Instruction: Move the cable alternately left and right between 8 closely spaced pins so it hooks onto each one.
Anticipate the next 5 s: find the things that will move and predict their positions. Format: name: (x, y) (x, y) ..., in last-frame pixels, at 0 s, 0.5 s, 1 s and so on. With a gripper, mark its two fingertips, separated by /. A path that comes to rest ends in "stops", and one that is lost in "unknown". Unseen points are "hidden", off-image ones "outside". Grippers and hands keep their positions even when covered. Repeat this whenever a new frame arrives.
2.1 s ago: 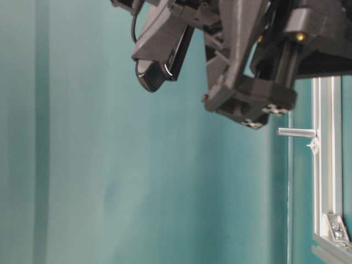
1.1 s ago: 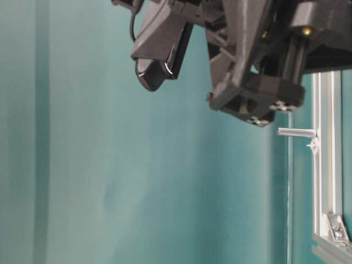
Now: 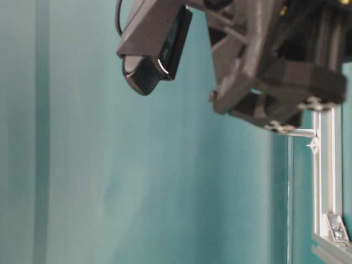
right gripper: outside outside outside outside outside outside outside outside outside (351, 164)/(351, 188) (351, 194)/(351, 216)

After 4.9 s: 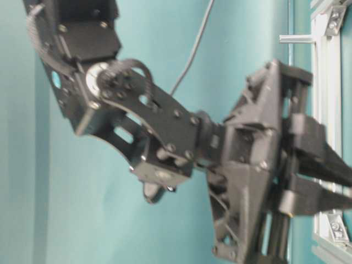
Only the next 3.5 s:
right gripper: (351, 180)/(351, 203) (351, 231)/(351, 252) (351, 248)/(348, 263) outside outside outside outside outside

